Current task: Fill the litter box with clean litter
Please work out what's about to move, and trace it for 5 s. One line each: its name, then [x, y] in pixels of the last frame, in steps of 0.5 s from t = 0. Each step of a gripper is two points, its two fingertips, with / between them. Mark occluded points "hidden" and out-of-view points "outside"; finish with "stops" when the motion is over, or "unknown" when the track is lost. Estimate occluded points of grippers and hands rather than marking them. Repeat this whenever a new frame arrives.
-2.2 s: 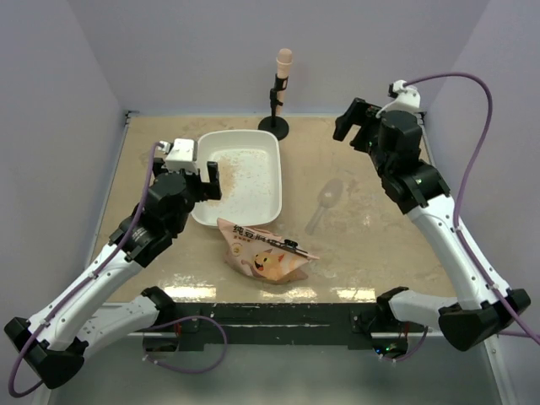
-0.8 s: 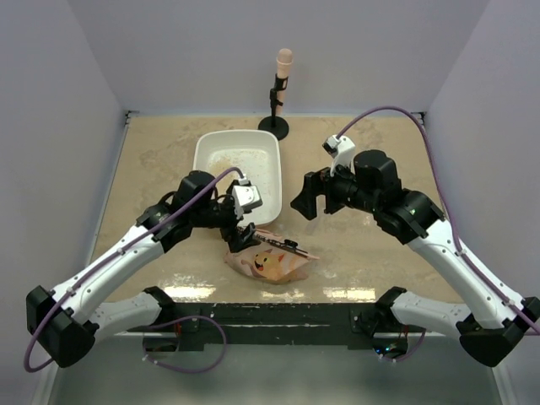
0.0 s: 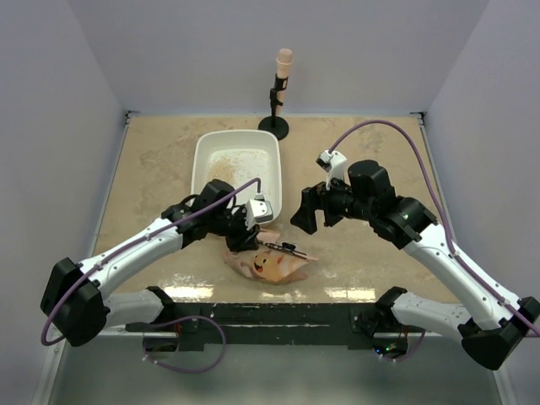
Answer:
peach cat litter bag: [267, 256] [266, 262] [265, 271] [262, 272] [263, 264] [266, 255] [267, 250] stops
black bag clip: [284, 247] [285, 250] [287, 255] [285, 254] [285, 250] [287, 248] [288, 246] [288, 246] [288, 241] [292, 228] [335, 205]
robot's left gripper: [255, 240]/[257, 247] [259, 250]/[259, 250] [258, 260]/[258, 260] [253, 259]/[253, 259] [258, 245]/[258, 245] [260, 240]/[260, 241] [249, 197]/[256, 234] [233, 190]/[251, 220] [232, 192]/[251, 222] [232, 194]/[251, 224] [231, 199]/[251, 227]
robot's right gripper: [292, 220]/[314, 205] [295, 223]/[317, 208] [283, 249]/[298, 229] [277, 259]/[291, 238] [279, 255]/[293, 232] [281, 254]/[297, 232] [280, 255]/[297, 235] [284, 252]/[295, 239] [288, 246]/[289, 246] [292, 223]/[293, 222] [345, 197]/[346, 198]

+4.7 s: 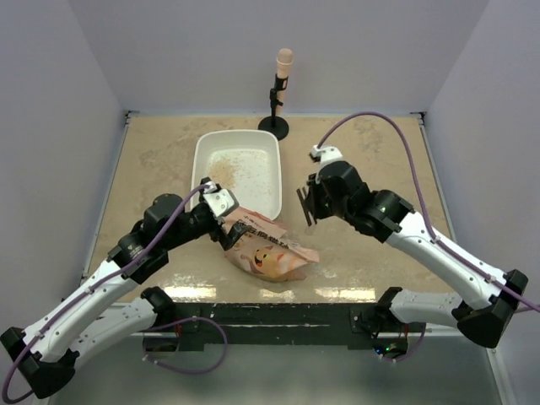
black bag clip: [305, 206] [346, 215] [353, 236] stops
robot's left gripper: [232, 196]/[250, 226] [232, 202]/[252, 228] [234, 207]/[253, 233] [227, 202]/[250, 224] [190, 163]/[223, 171] [188, 180]/[218, 186] [207, 206]/[228, 207] [226, 219]/[240, 218] [238, 209]/[244, 210] [248, 211]/[247, 216] [250, 222]/[250, 222]
robot's right gripper: [309, 202]/[310, 201] [350, 214]/[351, 214] [352, 225]/[360, 230] [350, 211]/[364, 219] [305, 176]/[323, 178] [279, 204]/[295, 198] [296, 220]/[313, 213] [301, 230]/[319, 224] [302, 232]/[320, 226] [305, 231]/[323, 226] [307, 233]/[326, 228]

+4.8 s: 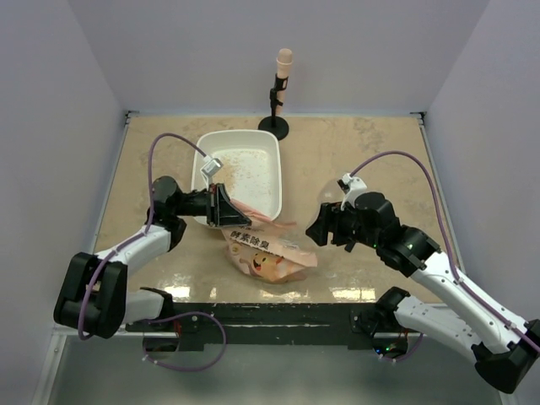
peach cat litter bag: [267, 246] [258, 253] [256, 255] [256, 257] [256, 260] [256, 262] [255, 264] stops
robot's left gripper: [251, 222]/[251, 222] [246, 226]/[246, 226] [246, 230]/[246, 230] [243, 236]/[243, 236] [242, 239]/[242, 239] [240, 245]/[240, 245] stops
robot's right gripper: [307, 231]/[326, 227] [302, 238]/[318, 230] [290, 257]/[299, 244] [285, 249]/[288, 245] [276, 254]/[276, 254] [274, 249]/[274, 249] [274, 242]/[275, 242] [297, 246]/[312, 241] [289, 260]/[297, 255] [292, 263]/[294, 258] [293, 267]/[297, 263]

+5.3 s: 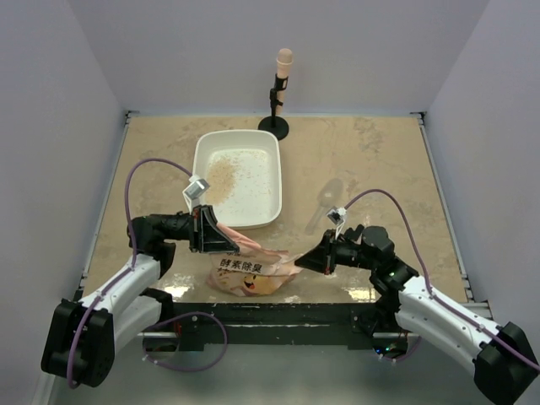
peach cat litter bag: [251, 264] [262, 245] [262, 239] [262, 239] [262, 240] [262, 240] [262, 241] [262, 242] [262, 243] [262, 246] [259, 251]
robot's left gripper: [239, 247]/[239, 247] [242, 219]/[242, 219] [230, 218]/[230, 218] [230, 219]/[230, 219] [230, 220]/[230, 220] [232, 221]/[232, 221] [233, 224]/[233, 224] [233, 224]/[233, 224] [233, 225]/[233, 225] [235, 230]/[235, 230] [241, 235]/[241, 235]
robot's right gripper: [295, 262]/[295, 262] [310, 239]/[310, 239] [332, 234]/[332, 234] [312, 210]/[312, 210] [297, 227]/[302, 224] [295, 233]/[296, 233] [298, 232]/[298, 231] [301, 236]/[301, 236] [302, 239]/[302, 239] [295, 248]/[297, 247] [290, 260]/[291, 258]

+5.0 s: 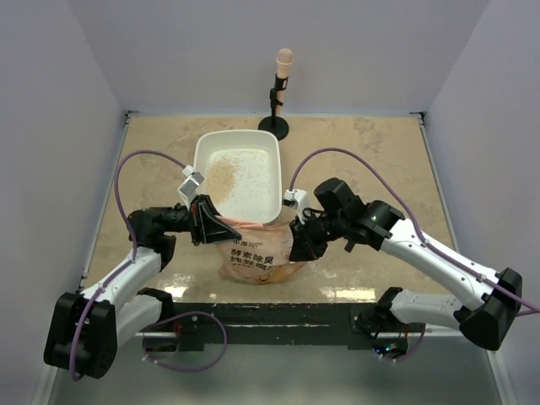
peach cat litter bag: [259, 251] [258, 256] [258, 260] [255, 264] [253, 268] [252, 270] [252, 262] [251, 261] [249, 261] [247, 261] [244, 259]
robot's left gripper: [241, 235]/[241, 235] [239, 243]/[239, 243] [238, 248]/[238, 248] [236, 254]/[236, 254] [235, 258]/[235, 258] [235, 256]/[235, 256] [237, 247]/[237, 247] [242, 230]/[242, 230] [237, 246]/[237, 246] [237, 248]/[236, 256] [223, 217]/[226, 252]
robot's right gripper: [290, 260]/[291, 258] [285, 258]/[286, 256] [273, 262]/[280, 255] [258, 268]/[265, 259] [254, 274]/[265, 264] [254, 271]/[269, 261] [260, 260]/[278, 253] [262, 236]/[281, 235] [276, 226]/[298, 224] [309, 208]/[334, 212] [300, 215]/[324, 219]

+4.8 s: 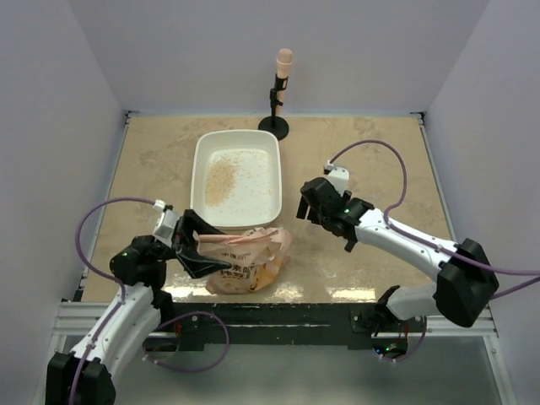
clear plastic scoop: hidden [325, 204] [325, 204] [327, 198] [308, 152] [271, 186] [276, 233] [264, 234] [252, 228] [246, 229] [243, 232]
robot's left gripper: [234, 239]/[231, 263] [198, 178]/[219, 212] [190, 177]/[215, 200] [188, 178]/[214, 199] [196, 157]/[218, 182] [221, 169]/[221, 212] [223, 191]/[216, 238] [226, 188]/[218, 234] [231, 191]/[221, 237] [232, 198]/[227, 222] [230, 200]/[226, 221]
robot's right gripper: [304, 209]/[328, 214] [298, 217]/[322, 222] [303, 222]/[322, 227] [311, 223]/[314, 224] [310, 176]/[316, 176] [290, 229]/[291, 225] [312, 270]/[309, 264] [302, 272]/[299, 268] [289, 263]/[287, 259] [286, 264]/[284, 260] [283, 267]/[280, 263]

